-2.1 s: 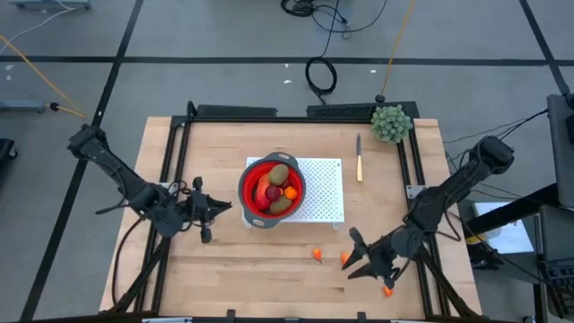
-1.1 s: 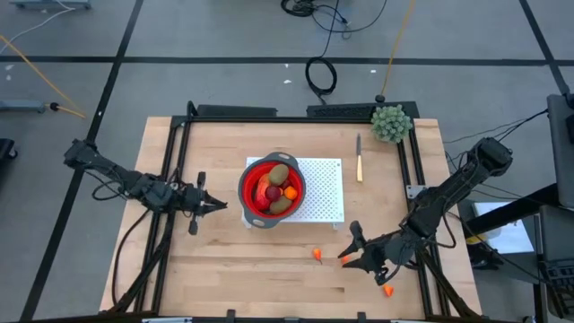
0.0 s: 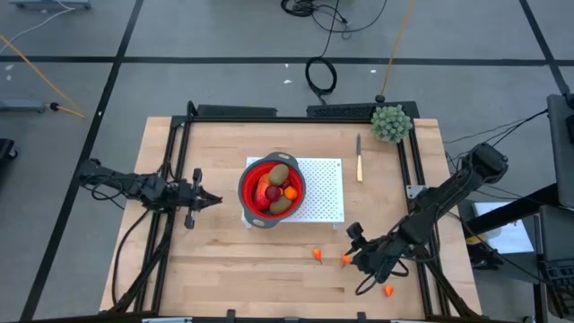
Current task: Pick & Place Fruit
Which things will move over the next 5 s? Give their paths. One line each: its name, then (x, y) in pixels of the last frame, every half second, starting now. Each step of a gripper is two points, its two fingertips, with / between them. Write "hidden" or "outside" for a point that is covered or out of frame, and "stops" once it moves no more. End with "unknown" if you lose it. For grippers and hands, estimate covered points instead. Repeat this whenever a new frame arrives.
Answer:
small orange pepper: (345, 259) (345, 259) (344, 259) (344, 259) (344, 259) hidden hidden (344, 259) (344, 260) (343, 269) (344, 283)
robot's right gripper: (350, 263)/(345, 255) (351, 262)/(346, 255) (348, 261)/(343, 254) (350, 265)/(345, 258) (355, 272)/(350, 267) (346, 277)/(338, 270) (345, 270)/(336, 264) (348, 262)/(338, 256) (347, 261)/(341, 256) (343, 264)/(338, 260) (346, 296)/(340, 290)

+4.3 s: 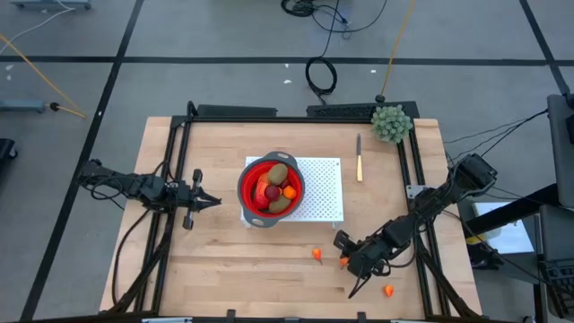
small orange pepper: (344, 261) (341, 280) (348, 287) (355, 294) (330, 267) (318, 228) (306, 205) (298, 189) (294, 183) (292, 187) (291, 190)
robot's right gripper: (345, 261)/(340, 258) (342, 282)/(337, 276) (349, 304)/(342, 297) (361, 301)/(352, 294) (330, 279)/(325, 270) (316, 229)/(317, 221) (305, 203)/(307, 196) (295, 193)/(295, 185) (294, 186)/(294, 178) (291, 190)/(291, 183) (291, 195)/(291, 186)

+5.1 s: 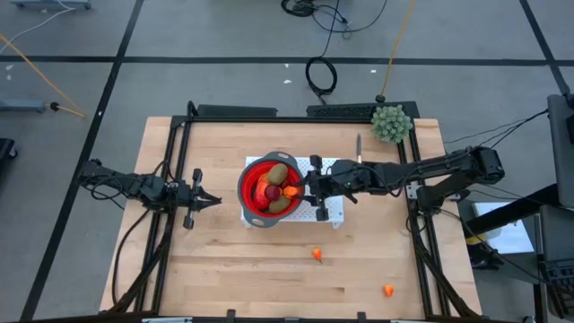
small orange pepper: (291, 191) (292, 199) (289, 204) (284, 205) stops
robot's right gripper: (292, 195)/(291, 186) (291, 196)/(291, 186) (309, 215)/(307, 209) (327, 246)/(327, 246) (356, 277)/(356, 277) (380, 294)/(380, 294) (393, 300)/(388, 294) (399, 294)/(391, 285) (396, 289)/(387, 281) (393, 292)/(384, 284) (389, 292)/(380, 284)

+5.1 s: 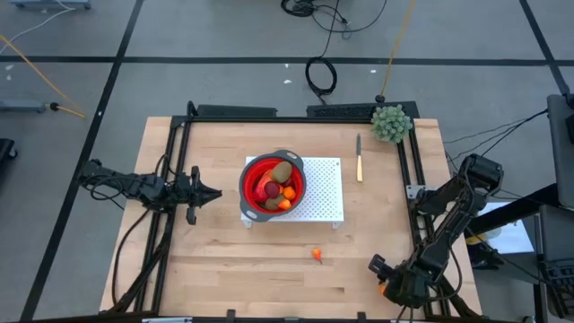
small orange pepper: (384, 288) (381, 287) (358, 287) (332, 284) (319, 279) (316, 276) (309, 265) (305, 251) (304, 247) stops
robot's left gripper: (222, 194)/(222, 195) (222, 194)/(222, 195) (222, 194)/(222, 195) (221, 194)/(221, 195) (214, 194)/(214, 196) (221, 198)/(221, 199) (258, 216)/(258, 217) (290, 234)/(289, 236) (303, 242)/(302, 247) (298, 228)/(297, 246) (301, 236)/(299, 256)
robot's right gripper: (389, 292)/(380, 285) (385, 291)/(378, 285) (367, 290)/(363, 286) (330, 288)/(327, 282) (322, 284)/(318, 277) (318, 279)/(315, 273) (311, 268)/(308, 261) (305, 255)/(303, 247) (304, 249)/(302, 242) stops

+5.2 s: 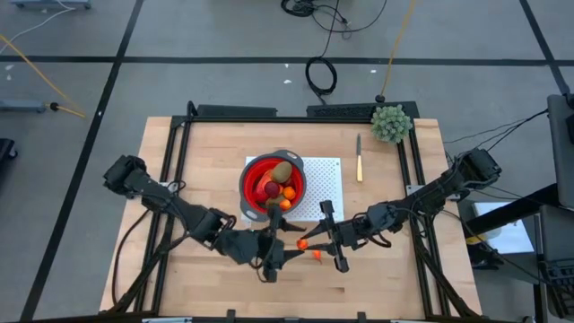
small orange pepper: (302, 244) (301, 243) (300, 241) (298, 238) (294, 230) (284, 209) (267, 179) hidden hidden hidden hidden
robot's left gripper: (306, 229)/(305, 250) (308, 234)/(306, 248) (307, 237)/(306, 245) (307, 239)/(306, 247) (298, 229)/(298, 236) (289, 207)/(291, 214) (272, 174)/(275, 181) (266, 166)/(270, 171) (264, 160)/(268, 165) (267, 163)/(271, 168) (268, 165)/(271, 169)
robot's right gripper: (303, 247)/(301, 239) (303, 247)/(301, 239) (303, 247)/(301, 239) (303, 249)/(300, 238) (301, 241)/(300, 227) (311, 241)/(311, 237) (336, 249)/(336, 249) (357, 245)/(357, 245) (361, 242)/(361, 242) stops

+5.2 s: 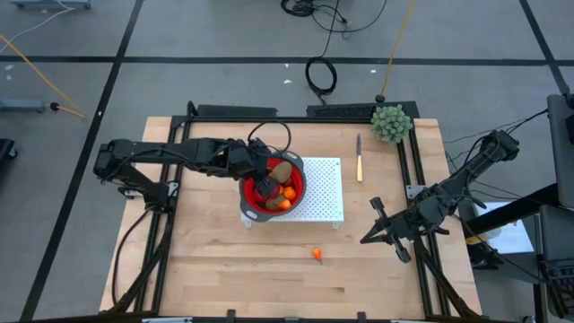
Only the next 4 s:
robot's left gripper: (268, 165)/(271, 170) (266, 162)/(273, 171) (260, 156)/(266, 166) (261, 168)/(261, 169) (251, 177)/(251, 178) (236, 187)/(236, 187) (235, 192)/(235, 193) stops
robot's right gripper: (361, 242)/(361, 242) (361, 242)/(361, 242) (369, 258)/(369, 258) (357, 270)/(357, 270) (347, 276)/(347, 276) (329, 269)/(329, 269) (325, 266)/(322, 264) (324, 262)/(315, 257) (318, 254)/(309, 250)

